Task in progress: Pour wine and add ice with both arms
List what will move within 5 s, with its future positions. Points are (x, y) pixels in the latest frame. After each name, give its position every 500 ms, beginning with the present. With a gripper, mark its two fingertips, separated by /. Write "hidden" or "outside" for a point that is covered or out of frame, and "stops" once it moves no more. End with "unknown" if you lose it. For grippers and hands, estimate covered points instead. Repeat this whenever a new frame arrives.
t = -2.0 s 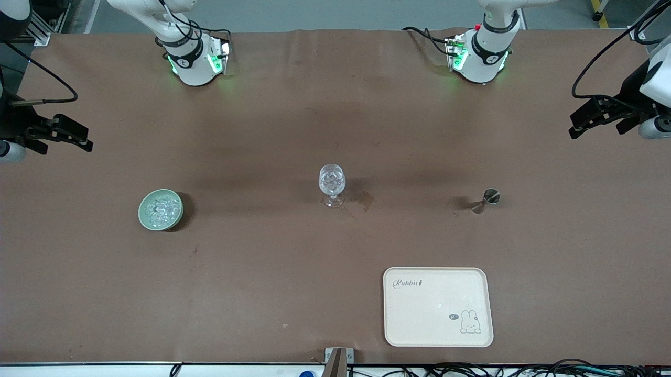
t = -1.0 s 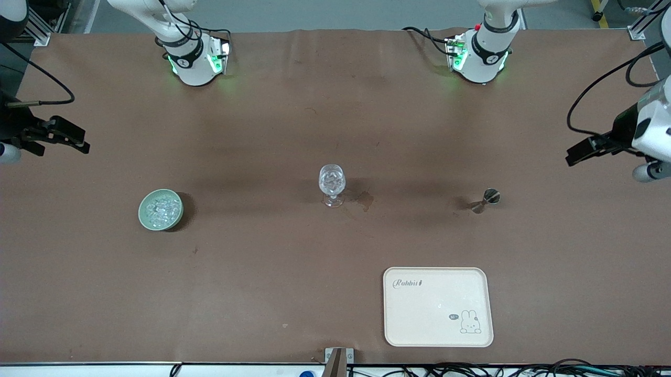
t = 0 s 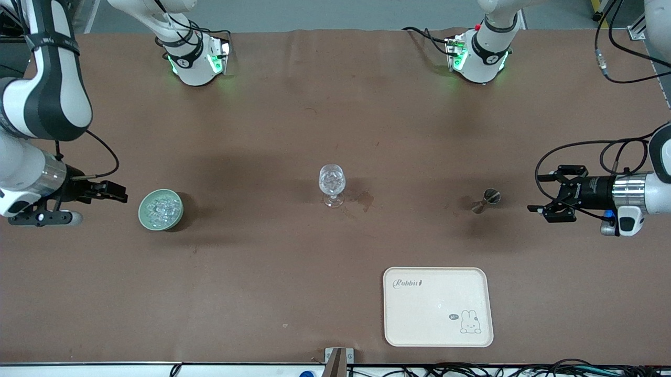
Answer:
clear ice cube: (165, 208) (165, 208) (165, 208) (165, 208) (165, 208) (165, 208) (165, 208) (161, 208) (127, 202) (92, 182) (81, 168)
robot's left gripper: (529, 208)/(537, 180) (519, 220)/(519, 192) (505, 218)/(505, 193) (495, 213)/(496, 190) (487, 210)/(487, 191) (484, 211)/(484, 193) (483, 210)/(483, 194) (480, 209)/(480, 194) (478, 208)/(478, 196) stops
robot's right gripper: (91, 200)/(125, 199) (110, 213)/(140, 212) (127, 214)/(155, 214) (142, 211)/(165, 211) (148, 209)/(167, 209) (152, 207)/(167, 207) (157, 207)/(164, 207) (155, 209)/(163, 209) (127, 204)/(136, 204) (83, 176)/(93, 175) (77, 163)/(88, 162)

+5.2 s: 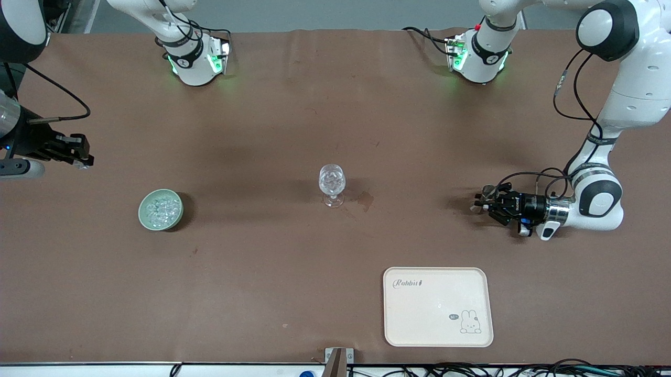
metal jigger: (482, 200) (466, 201) (431, 197) (382, 188) (351, 180) (341, 175) stops
robot's left gripper: (475, 203)/(475, 197) (461, 202)/(462, 196) (422, 203)/(423, 196) (376, 197)/(376, 189) (346, 186)/(346, 178) (341, 183)/(341, 176) (343, 180)/(343, 174) (349, 182)/(350, 176) stops

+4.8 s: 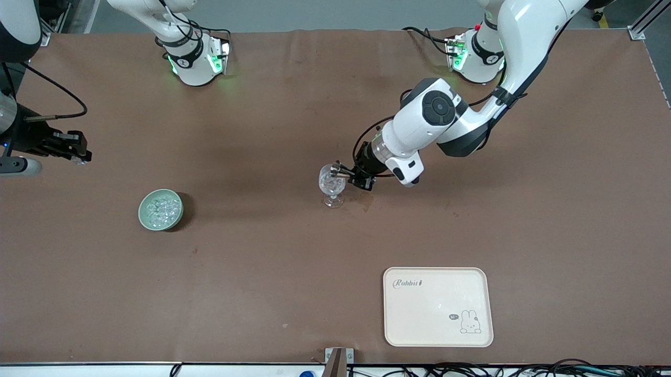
metal jigger: (340, 172) (340, 173) (341, 174) (342, 175) (341, 174) (357, 184) (372, 194) (388, 205) (420, 237) (451, 269) (456, 279)
clear ice cube: (81, 161) (81, 161) (81, 161) (81, 161) (78, 161) (79, 162) (81, 162) (85, 163) (163, 172) (241, 181) (280, 181)
robot's left gripper: (350, 181)/(351, 175) (351, 182)/(351, 175) (352, 182)/(353, 175) (356, 183)/(356, 176) (355, 181)/(355, 175) (357, 183)/(357, 176) (354, 182)/(355, 174) (394, 216)/(394, 207) (435, 254)/(434, 246) (450, 281)/(448, 274) (455, 291)/(451, 284)
robot's right gripper: (79, 158)/(89, 157) (79, 158)/(89, 157) (78, 158)/(89, 157) (78, 158)/(89, 157) (75, 158)/(86, 157) (75, 158)/(85, 157) (76, 158)/(86, 158) (81, 159)/(92, 158) (131, 165)/(142, 164) (230, 181)/(240, 181) (296, 187)/(305, 187)

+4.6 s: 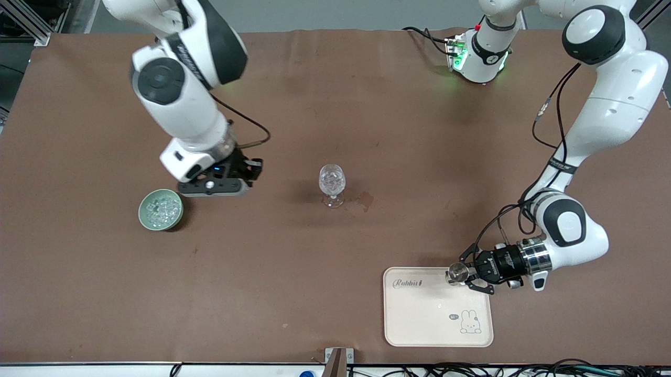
metal jigger: (456, 274) (456, 280) (457, 285) (458, 289) stops
clear ice cube: (253, 182) (285, 181) (317, 180) (341, 179) (340, 179) (339, 179) (335, 180) stops
robot's left gripper: (450, 283)/(447, 275) (456, 292)/(453, 285) (454, 297)/(450, 290) (456, 300)/(449, 289) (474, 307)/(456, 279) (492, 281)/(485, 253) (526, 255)/(532, 228) (532, 230)/(556, 210) (535, 208)/(572, 197) (562, 180)/(612, 177) (566, 150)/(616, 148)
robot's right gripper: (241, 183)/(250, 183) (302, 188)/(311, 188) (323, 181)/(332, 181) (331, 174)/(339, 174) (326, 173)/(335, 173) (325, 173)/(337, 173) (317, 171)/(346, 171) (285, 177)/(319, 181) (185, 192)/(220, 203) (111, 193)/(147, 202) (72, 174)/(111, 180)

